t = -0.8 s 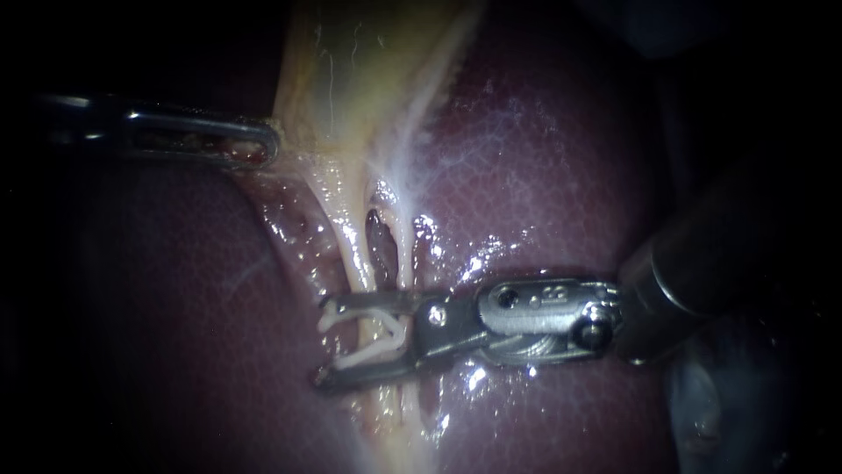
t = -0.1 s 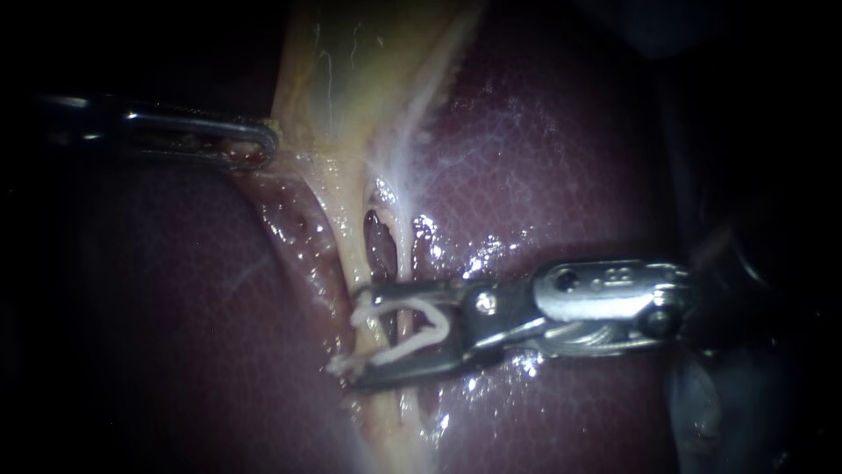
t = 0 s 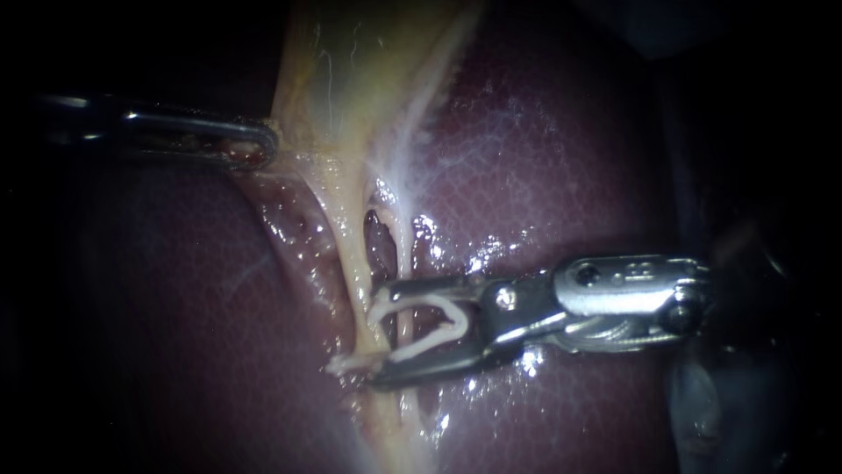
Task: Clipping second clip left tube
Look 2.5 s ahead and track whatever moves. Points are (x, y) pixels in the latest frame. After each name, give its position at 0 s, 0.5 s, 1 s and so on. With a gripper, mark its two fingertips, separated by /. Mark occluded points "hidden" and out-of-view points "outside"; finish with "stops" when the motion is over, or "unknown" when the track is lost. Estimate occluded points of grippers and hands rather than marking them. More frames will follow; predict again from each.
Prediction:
white surgical clip: (421, 325) (438, 320) (408, 328) (379, 336) (364, 337) (360, 333)
right gripper: (376, 290)/(370, 382) (395, 288)/(387, 367) (365, 301)/(360, 374) (336, 314)/(333, 381) (319, 320)/(320, 380) (311, 323)/(315, 376)

